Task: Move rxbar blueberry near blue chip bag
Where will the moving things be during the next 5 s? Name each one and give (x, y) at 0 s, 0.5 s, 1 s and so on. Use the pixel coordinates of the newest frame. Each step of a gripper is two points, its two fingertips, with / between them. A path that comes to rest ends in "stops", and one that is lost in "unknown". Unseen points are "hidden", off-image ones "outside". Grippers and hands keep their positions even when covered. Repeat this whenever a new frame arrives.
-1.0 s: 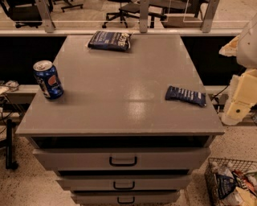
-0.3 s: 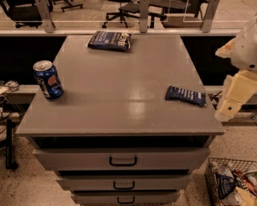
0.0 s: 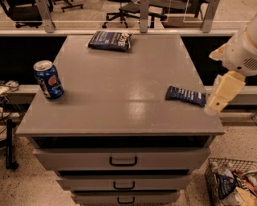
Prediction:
dark blue rxbar blueberry bar: (186, 96) (186, 96) (186, 96) (186, 96) (186, 97) (188, 95) (188, 91) (189, 81) (182, 80) (166, 70) (150, 57)
robot gripper with cream fingers: (209, 112)/(210, 56) (195, 110)/(200, 62) (185, 111)/(192, 69) (179, 110)/(184, 80) (175, 104)/(177, 87) (176, 99)/(178, 87) (176, 95)/(178, 82) (177, 83)/(180, 71) (171, 82)/(173, 70) (156, 71)/(159, 60) (140, 57)/(144, 48)

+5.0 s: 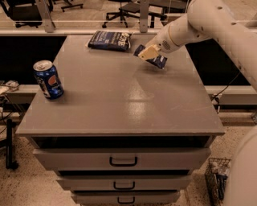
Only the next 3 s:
dark blue rxbar blueberry bar: (150, 57) (144, 54) (142, 52) (142, 51) (142, 54) stops
robot gripper with cream fingers: (140, 57)/(144, 48) (134, 53)/(138, 45) (132, 52)/(136, 43) (131, 51)/(136, 42) (131, 51)/(135, 41) (128, 55)/(134, 34) (131, 55)/(138, 32)

